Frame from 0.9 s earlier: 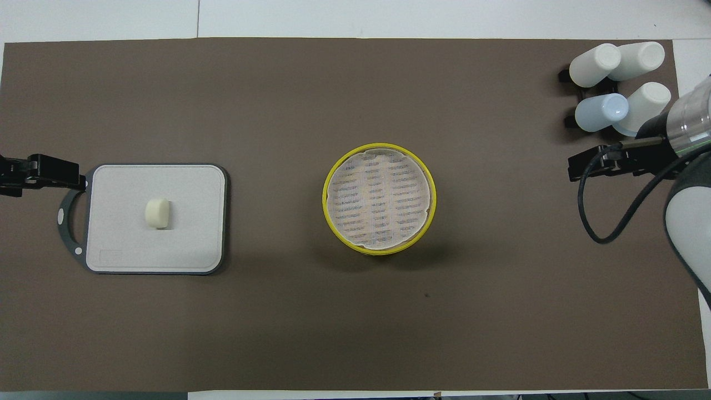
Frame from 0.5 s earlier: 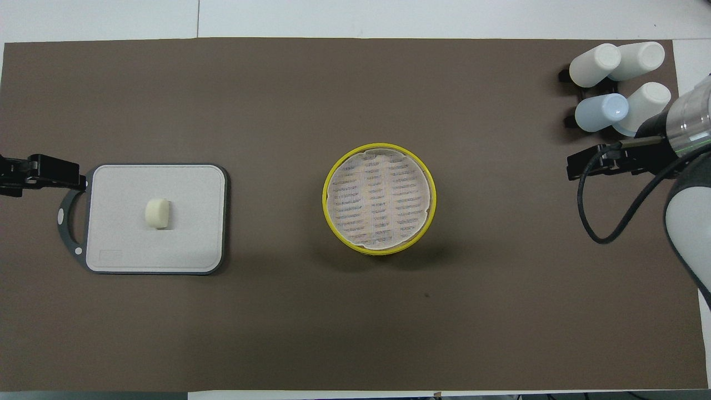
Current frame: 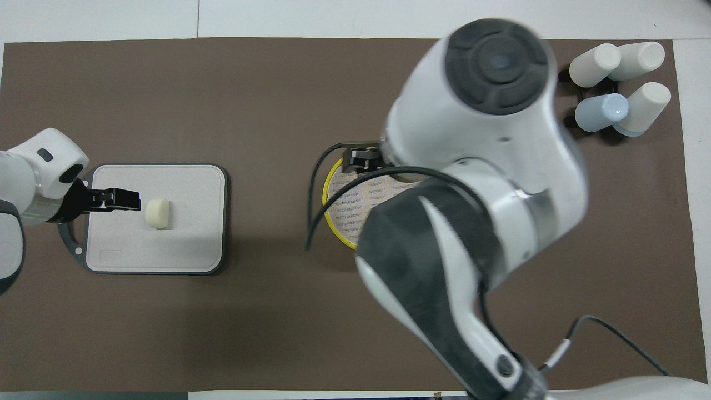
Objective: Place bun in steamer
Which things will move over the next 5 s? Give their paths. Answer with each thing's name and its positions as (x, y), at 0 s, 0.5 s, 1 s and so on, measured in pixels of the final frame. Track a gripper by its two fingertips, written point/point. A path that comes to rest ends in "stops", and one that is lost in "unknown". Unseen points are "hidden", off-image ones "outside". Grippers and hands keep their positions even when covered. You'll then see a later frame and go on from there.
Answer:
small white bun: (158, 213) (158, 213) (158, 213) (158, 213) (146, 204) (125, 191) (115, 183) (164, 182) (313, 192) hidden hidden
yellow-rimmed steamer lid: (379, 199) (379, 199) (379, 199) (379, 199) (379, 199) (380, 198) (397, 186) (440, 161) hidden (533, 134) (533, 134)
robot's left gripper: (133, 202)/(85, 206) (172, 216)/(132, 218) (174, 212)/(139, 213) (168, 209)/(152, 210) (153, 197)/(136, 198) (127, 175)/(105, 178) (130, 175)/(108, 178) (151, 170)/(129, 175) (323, 180)/(305, 187) (377, 205)/(360, 208) (386, 209)/(356, 215)
robot's right gripper: (421, 171)/(366, 171) (350, 193)/(302, 195) (336, 211)/(302, 217) (341, 201)/(316, 206) (340, 205)/(319, 209) (337, 209)/(324, 212) (333, 207)/(326, 209) (372, 177)/(367, 179) (460, 149)/(456, 151) (479, 148)/(474, 149) (479, 148)/(475, 150)

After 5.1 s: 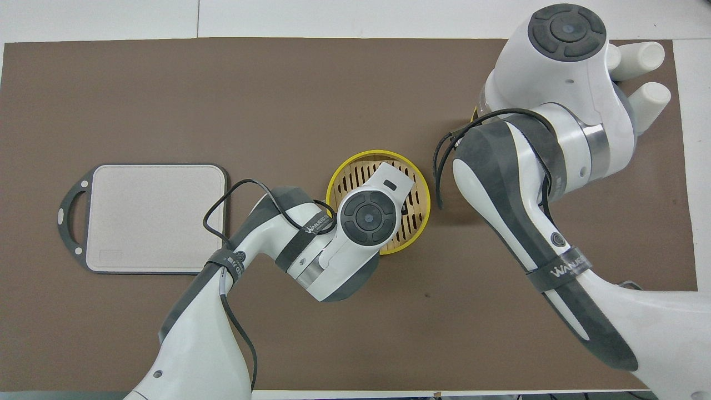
yellow-rimmed steamer lid: (533, 134) (472, 147) (405, 178) (386, 193) (382, 196) stops
robot's left gripper: (387, 207)/(354, 214) (300, 176)/(253, 192) (144, 167)/(89, 180) (99, 176)/(42, 184) (85, 188)/(28, 196) (85, 191)/(27, 199) (85, 189)/(27, 194) (79, 190)/(20, 193) stops
robot's right gripper: (479, 148)/(475, 150) (438, 153)/(433, 154) (323, 202)/(318, 203) (334, 203)/(330, 204) (328, 209)/(324, 210) (329, 210)/(323, 211) (341, 207)/(315, 213) (422, 184)/(378, 185) (560, 187)/(502, 191) (582, 193)/(525, 196) (615, 175)/(558, 176)

